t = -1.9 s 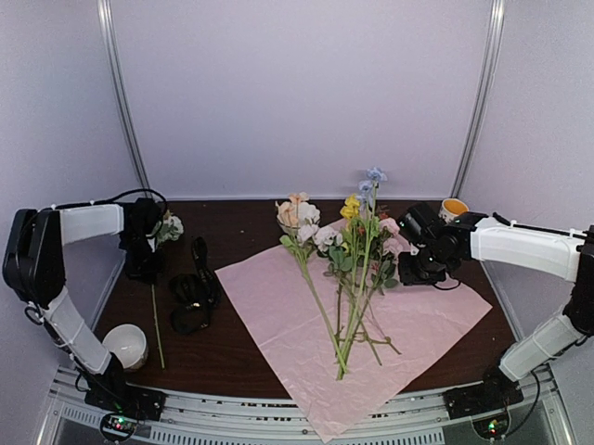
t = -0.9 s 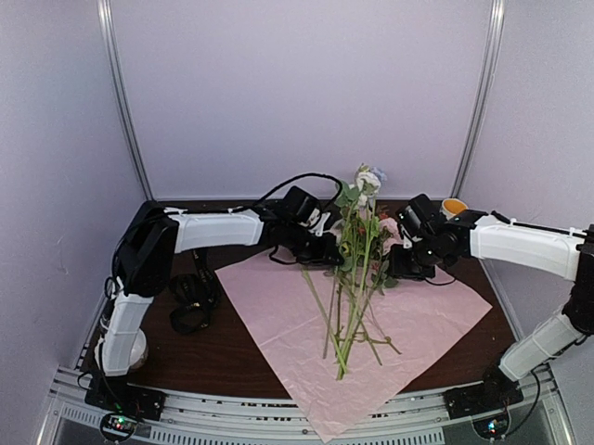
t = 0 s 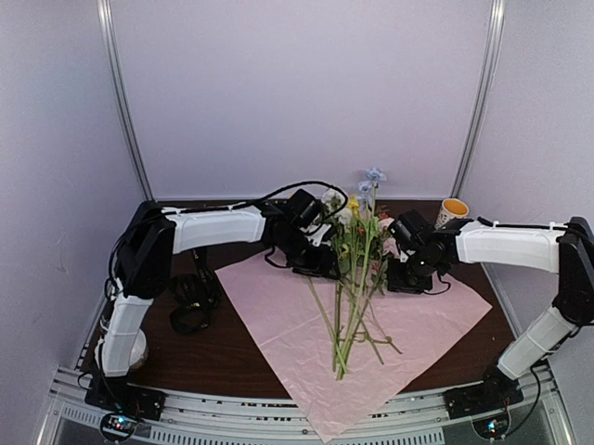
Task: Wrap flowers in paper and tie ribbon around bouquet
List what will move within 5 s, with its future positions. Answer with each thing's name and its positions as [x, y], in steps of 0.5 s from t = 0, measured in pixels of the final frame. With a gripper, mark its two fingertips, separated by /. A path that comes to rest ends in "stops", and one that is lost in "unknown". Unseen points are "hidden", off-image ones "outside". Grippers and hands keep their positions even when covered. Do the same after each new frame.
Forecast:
robot's left gripper: [322, 275]/[340, 278] [270, 251]/[278, 253] [301, 265]/[309, 268] [318, 266]/[326, 269] [318, 266]/[326, 270] [319, 266]/[327, 270] [310, 267]/[319, 271] [287, 237]/[298, 252] [290, 380]/[270, 406] [321, 391]/[307, 407] [315, 392]/[303, 405]
robot's right gripper: [389, 287]/[400, 288] [399, 280]/[405, 281] [381, 272]/[388, 273] [375, 274]/[382, 276] [391, 314]/[401, 314] [354, 325]/[361, 325] [371, 322]/[380, 322] [375, 317]/[390, 316] [342, 355]/[357, 351] [336, 363]/[350, 360] [339, 368]/[353, 365]

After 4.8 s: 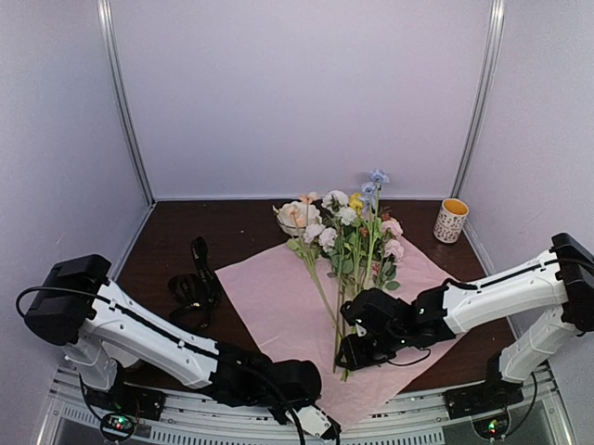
pink and purple wrapping paper: [349, 317] [349, 317] [349, 317] [350, 311] [350, 306] stops
robot's left gripper: [319, 394]/[313, 401] [313, 398]/[294, 416] [324, 404]/[313, 416] [319, 387]/[319, 387] [321, 362]/[321, 362] [319, 361]/[319, 361] [319, 358]/[319, 358] [308, 353]/[303, 369] [280, 342]/[278, 353] [270, 337]/[268, 354] [318, 358]/[310, 381]
robot's right gripper: [337, 363]/[351, 360] [340, 371]/[354, 367] [340, 373]/[354, 369] [340, 374]/[353, 370] [345, 367]/[362, 359] [359, 368]/[380, 355] [355, 387]/[368, 378] [366, 372]/[366, 371] [375, 379]/[375, 379] [378, 372]/[378, 372] [377, 370]/[377, 370]

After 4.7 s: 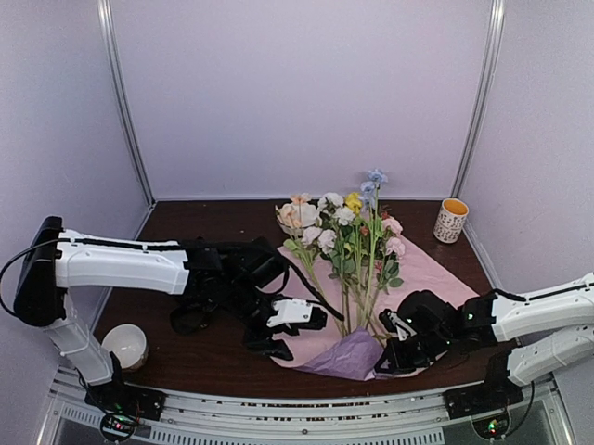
robot's left gripper: [297, 337]/[291, 360] [322, 361]/[319, 378] [316, 353]/[316, 365] [315, 341]/[316, 360] [330, 361]/[330, 363] [321, 349]/[321, 349] stops
robot's right gripper: [377, 369]/[377, 369] [377, 370]/[377, 370] [378, 370]/[378, 370] [378, 368]/[378, 368] [378, 367]/[378, 367] [381, 365]/[391, 365] [359, 351]/[365, 351] [359, 369]/[360, 369] [396, 374]/[397, 374] [320, 367]/[320, 367] [357, 378]/[358, 378]

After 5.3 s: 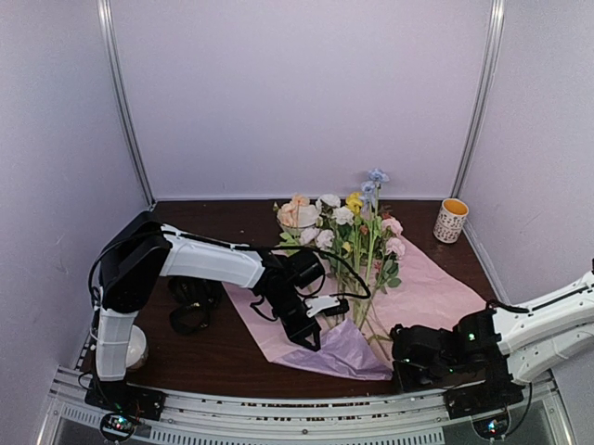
pink and purple wrapping paper: [351, 304] [351, 304] [351, 304] [351, 304] [351, 304] [351, 304] [351, 304] [352, 303] [353, 303] [358, 302] [375, 303]
robot's left gripper: [317, 349]/[317, 349] [317, 349]/[317, 349] [317, 350]/[317, 350] [293, 301]/[306, 317] [210, 265]/[233, 270] [225, 272]/[239, 274] [217, 267]/[238, 271] [226, 270]/[244, 274] [238, 284]/[248, 285] [262, 275]/[262, 275] [319, 242]/[319, 242]
robot's right gripper: [393, 382]/[393, 382] [337, 348]/[337, 348] [327, 365]/[327, 365] stops

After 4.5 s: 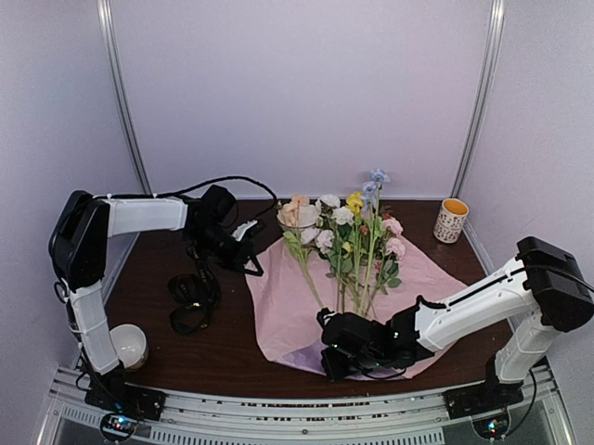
pink and purple wrapping paper: [356, 302] [374, 303] [384, 303] [385, 303] [386, 303] [386, 303] [386, 302] [384, 299] [385, 298] [388, 297] [390, 297]
robot's left gripper: [262, 275]/[262, 275] [319, 242]/[319, 242] [349, 259]/[349, 259] [352, 274]/[352, 274] [352, 274]/[352, 274] [351, 273]/[351, 273] [342, 246]/[353, 254] [365, 358]/[356, 377] [367, 370]/[358, 386] [366, 371]/[358, 385] [353, 369]/[345, 381]
robot's right gripper: [324, 364]/[324, 364] [324, 364]/[324, 364] [334, 366]/[334, 366] [353, 356]/[353, 356] [361, 322]/[376, 327] [355, 329]/[358, 330] [373, 341]/[373, 341] [374, 340]/[374, 341] [374, 342]/[374, 342] [385, 341]/[385, 342] [391, 347]/[391, 347]

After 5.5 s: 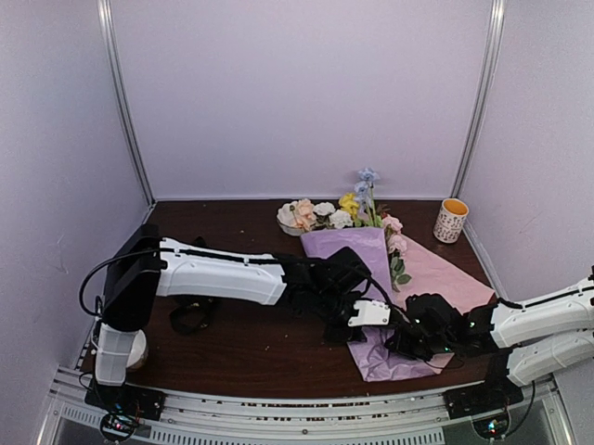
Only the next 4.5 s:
white flower stem: [349, 263] [348, 263] [346, 261] [341, 260] [337, 260] stops
pink and purple wrapping paper: [390, 298] [389, 298] [386, 298] [381, 300] [373, 302] stops
robot's left gripper: [367, 327]/[364, 342] [318, 260]/[330, 275] [298, 264]/[316, 267] [314, 264]/[315, 264] [298, 256]/[300, 256] [275, 231]/[286, 238] [313, 326]/[316, 342] [320, 328]/[323, 343] stops
robot's right gripper: [387, 345]/[387, 345] [382, 345]/[383, 345] [374, 344]/[374, 344] [367, 344]/[367, 344] [340, 336]/[341, 336] [339, 341]/[340, 341] [339, 343]/[340, 343] [344, 341]/[346, 342] [424, 312]/[450, 334] [453, 321]/[478, 345]

